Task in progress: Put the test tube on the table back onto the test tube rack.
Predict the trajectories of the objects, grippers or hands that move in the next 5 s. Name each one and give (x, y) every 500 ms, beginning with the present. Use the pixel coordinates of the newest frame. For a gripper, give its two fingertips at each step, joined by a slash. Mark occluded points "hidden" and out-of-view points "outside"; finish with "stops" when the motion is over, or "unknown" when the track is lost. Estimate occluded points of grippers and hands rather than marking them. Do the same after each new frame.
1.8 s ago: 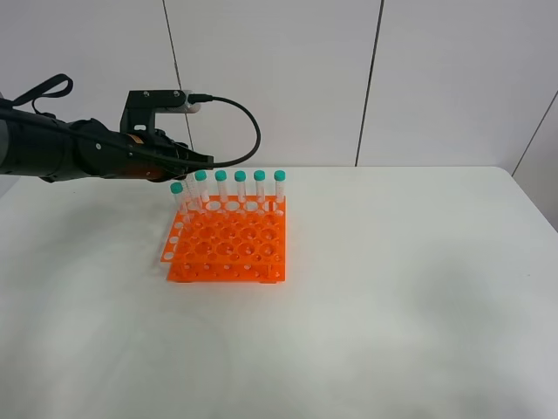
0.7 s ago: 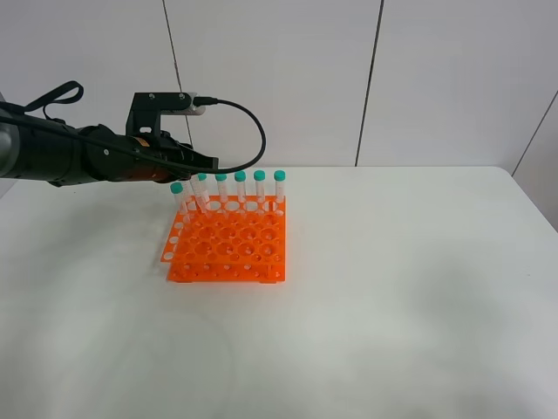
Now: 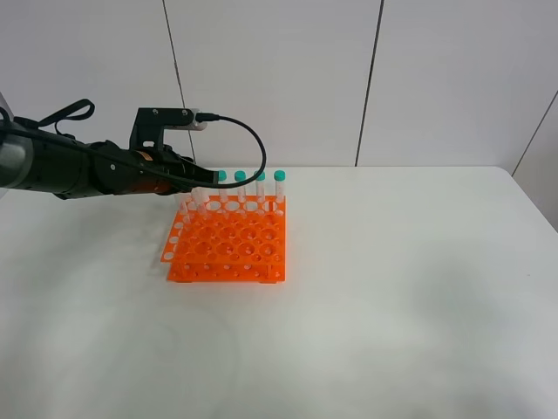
clear test tube with green cap: (199, 200) (200, 201) (201, 199) (202, 198) (204, 203) (206, 207) (207, 209) stops
black gripper: (192, 185)/(195, 177) (193, 186)/(196, 178) (195, 183)/(198, 175) (197, 183)/(200, 175) (199, 188)/(202, 180) (201, 192)/(204, 185) (202, 195)/(205, 187) (202, 196)/(206, 188) stops

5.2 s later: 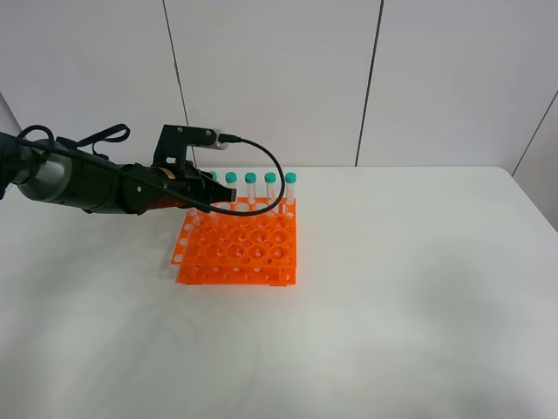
black gripper: (208, 200)/(211, 192) (208, 200)/(211, 192) (208, 200)/(211, 192) (206, 206)/(214, 182) (206, 205)/(215, 181) (205, 196)/(214, 171) (198, 177)/(207, 152) (159, 149)/(166, 118) (114, 130)/(120, 92) (88, 132)/(93, 95) (74, 138)/(78, 100)

